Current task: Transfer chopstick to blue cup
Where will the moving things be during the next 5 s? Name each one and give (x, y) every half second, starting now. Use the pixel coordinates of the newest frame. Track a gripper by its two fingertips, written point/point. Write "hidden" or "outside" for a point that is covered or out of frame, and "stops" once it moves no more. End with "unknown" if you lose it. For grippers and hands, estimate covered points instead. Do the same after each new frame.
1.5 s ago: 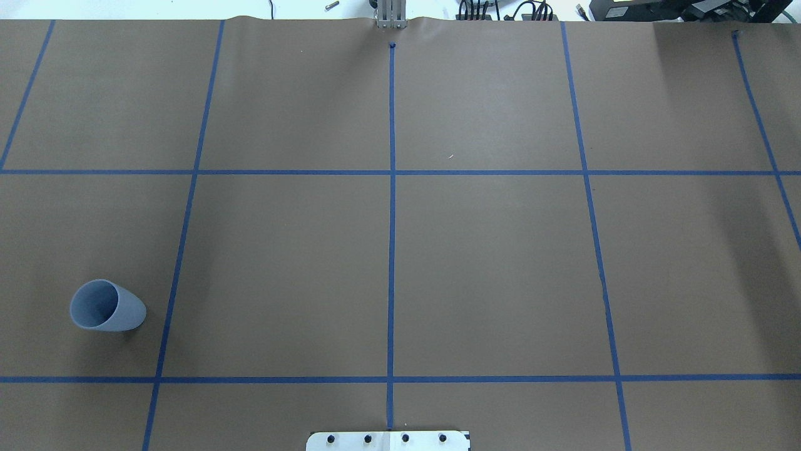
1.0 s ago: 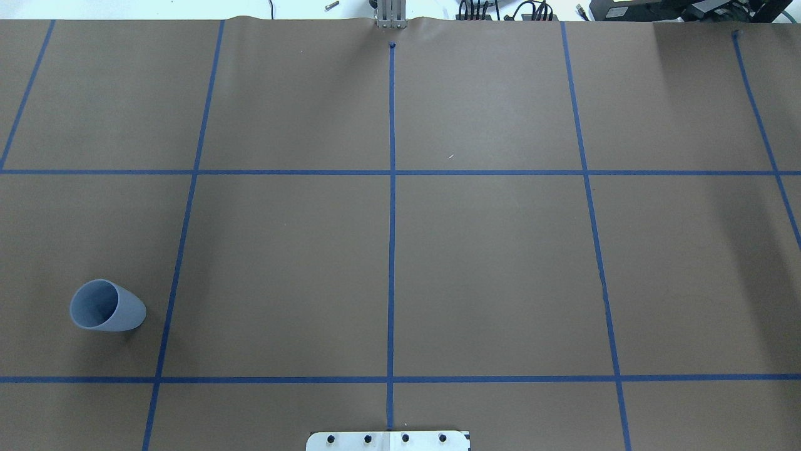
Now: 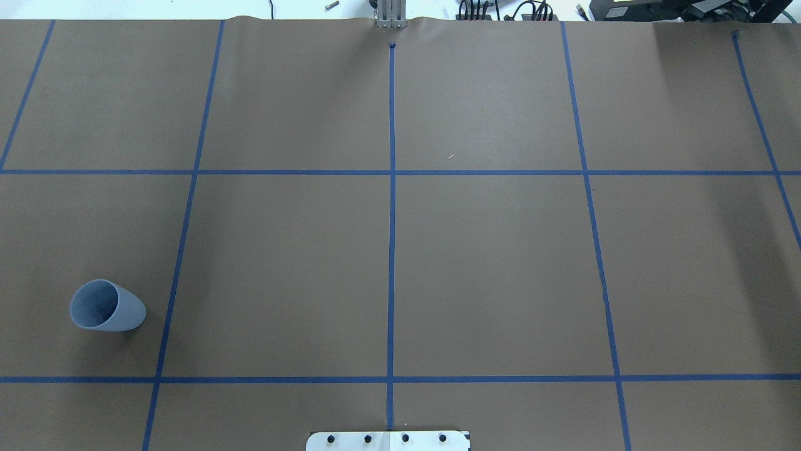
blue cup: (106, 306) (106, 306) (106, 306) (106, 306) (106, 306) (106, 306) (106, 306) (106, 306) (111, 306) (116, 293) (173, 242)
robot's left gripper: outside outside outside outside/(35, 226) (29, 280)/(84, 269) (30, 297)/(85, 287) (41, 308)/(96, 300) (53, 316)/(99, 309) (83, 312)/(86, 311) (86, 298)/(89, 298) (132, 256)/(134, 256)

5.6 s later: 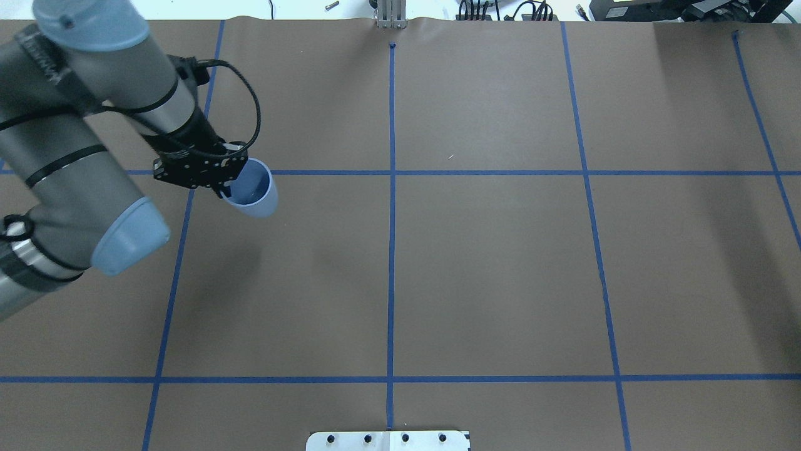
blue cup: (250, 188) (346, 153) (377, 169) (389, 186) stops
robot's left gripper: (245, 182)/(247, 181) (330, 159)/(332, 158) (357, 178)/(359, 177) (368, 192)/(370, 191) (367, 193)/(377, 190) (345, 174)/(386, 158) (304, 138)/(356, 119) (298, 132)/(351, 112) (295, 132)/(348, 113) (289, 135)/(342, 116) (280, 140)/(333, 121)

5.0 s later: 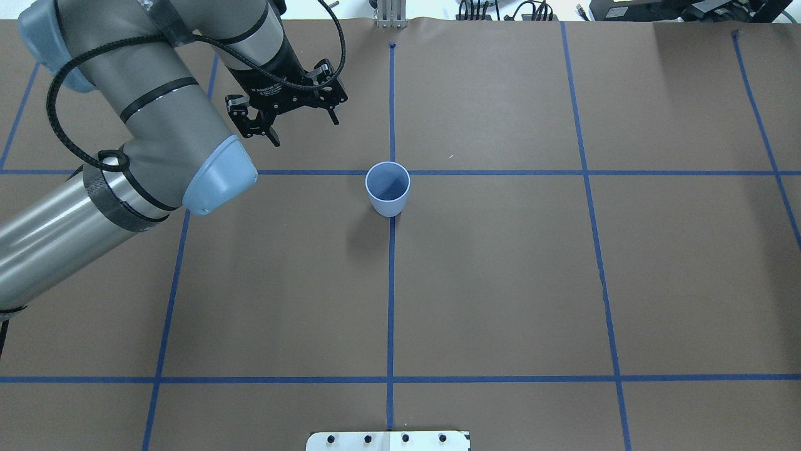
pink chopstick: hidden hidden hidden hidden hidden hidden hidden hidden hidden (612, 46) (450, 106)
robot's left gripper: (280, 140)/(333, 121) (279, 141)/(332, 122) (279, 141)/(333, 121) (280, 140)/(334, 121) (281, 140)/(335, 121) (282, 139)/(336, 119) (281, 138)/(336, 118) (274, 136)/(329, 116) (212, 107)/(267, 91) (97, 70)/(154, 65) (34, 58)/(90, 59)
robot's right gripper: outside outside outside outside outside outside outside outside outside (590, 46)/(597, 49) (409, 112)/(416, 115)

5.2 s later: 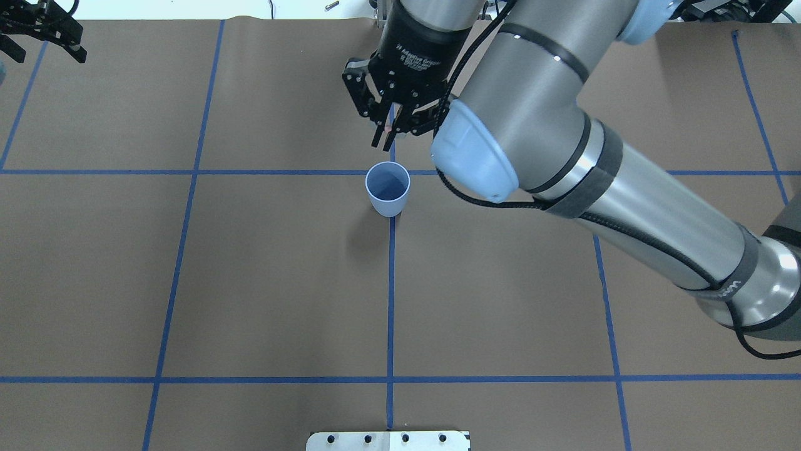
pink chopstick: (389, 128) (367, 168) (385, 180) (400, 192) (389, 196) (378, 199) stops
robot's left gripper: (26, 58)/(82, 58) (22, 58)/(78, 59) (22, 58)/(78, 59) (23, 57)/(79, 58) (22, 59)/(78, 59) (21, 61)/(77, 62) (15, 56)/(72, 57) outside/(6, 65) outside outside outside
robot's right gripper: (375, 144)/(382, 147) (353, 186)/(360, 188) (372, 192)/(379, 194) (393, 200)/(399, 202) (386, 198)/(393, 200) (363, 181)/(401, 190) (469, 129)/(513, 135) (690, 122)/(730, 113) outside outside outside

